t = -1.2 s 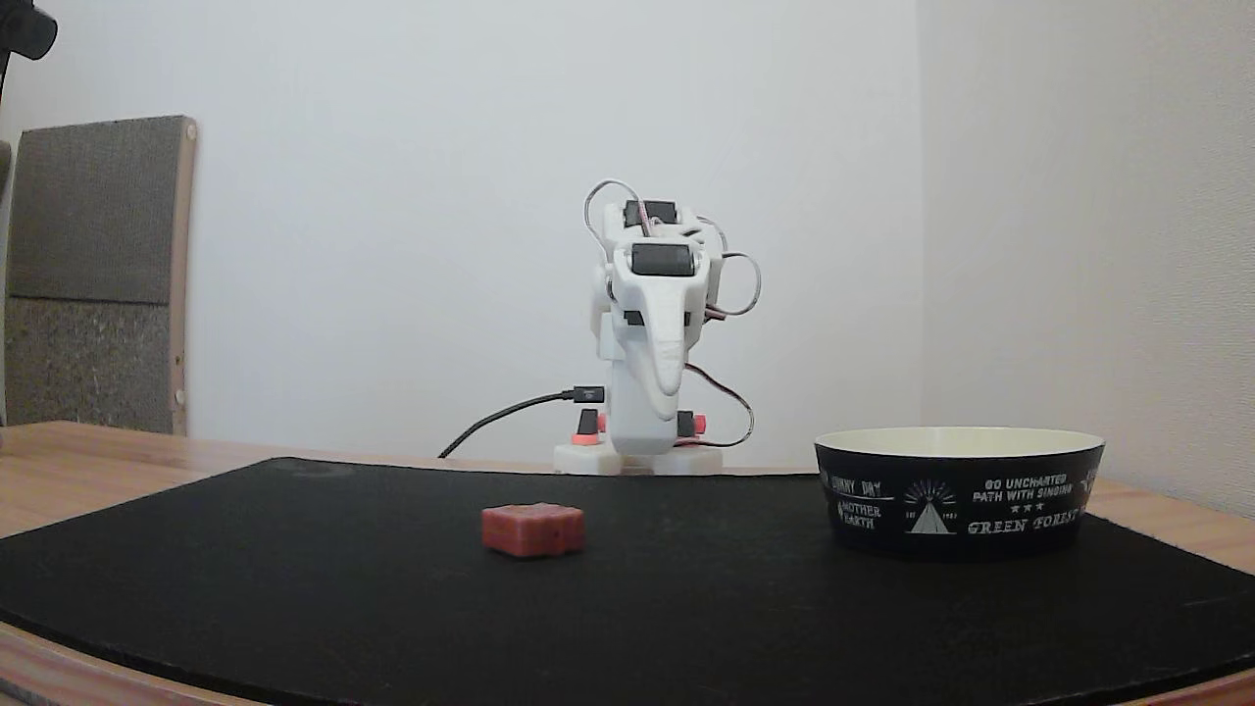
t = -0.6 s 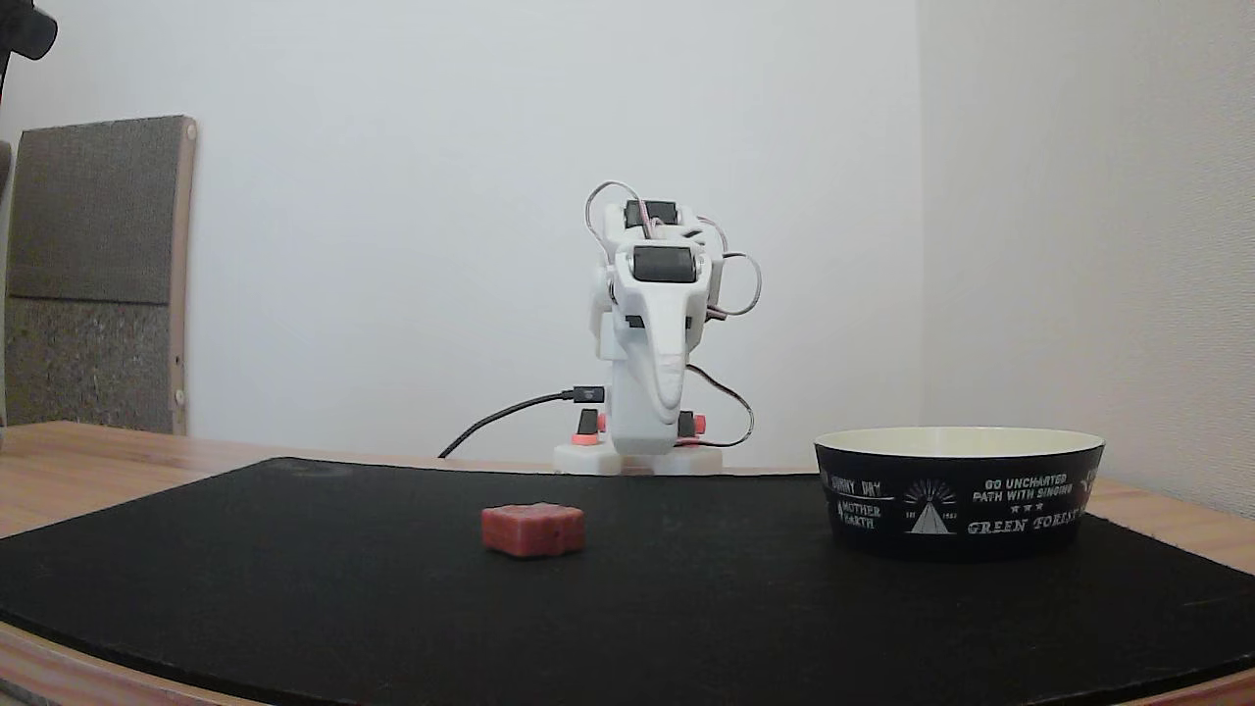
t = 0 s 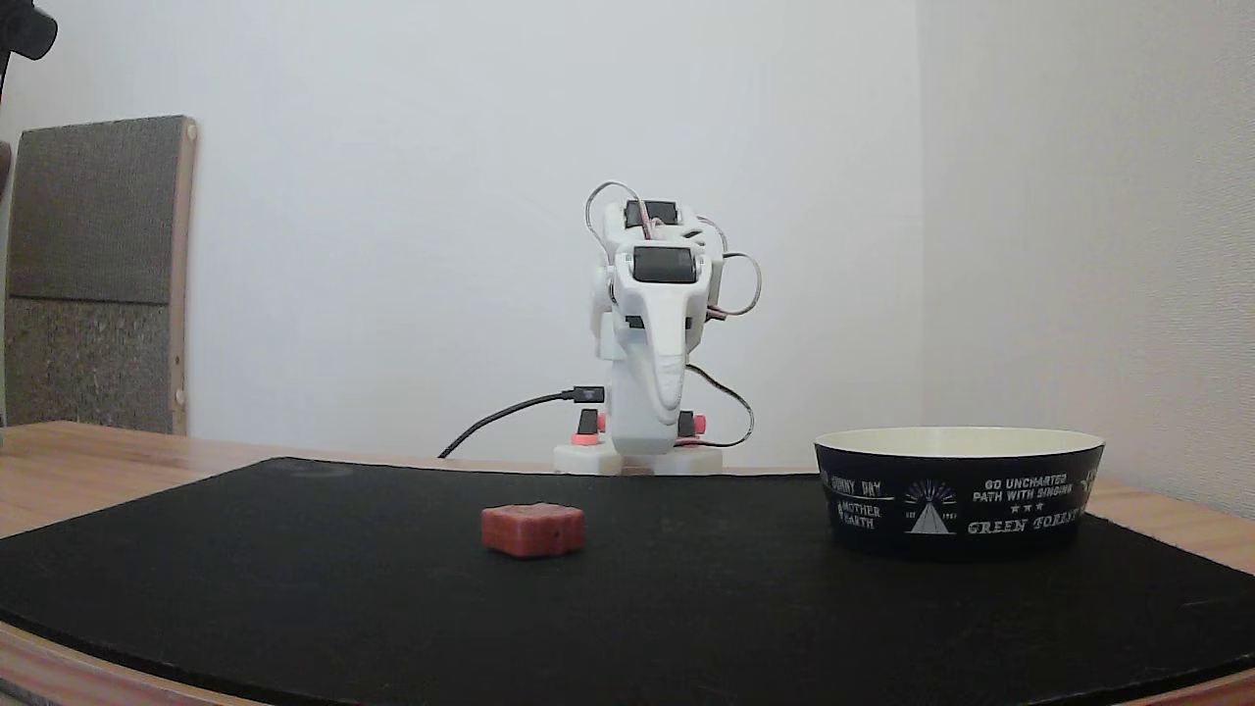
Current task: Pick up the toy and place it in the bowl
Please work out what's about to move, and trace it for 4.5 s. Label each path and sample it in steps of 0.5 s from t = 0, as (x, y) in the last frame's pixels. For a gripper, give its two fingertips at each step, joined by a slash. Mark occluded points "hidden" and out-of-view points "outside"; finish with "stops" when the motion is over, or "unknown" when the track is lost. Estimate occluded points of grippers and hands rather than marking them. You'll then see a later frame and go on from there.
red star-shaped toy: (533, 529) (533, 529) (533, 529) (533, 529) (532, 529) (563, 520) (710, 455) (861, 378) hidden hidden
white robot gripper: (669, 420)/(669, 406) (669, 420)/(677, 324) (581, 468)/(620, 413) (494, 516)/(564, 503) (477, 531)/(562, 542) (532, 519)/(606, 539) (683, 460)/(744, 468) (798, 390)/(857, 372) (724, 386)/(753, 367) (665, 382)/(671, 363)

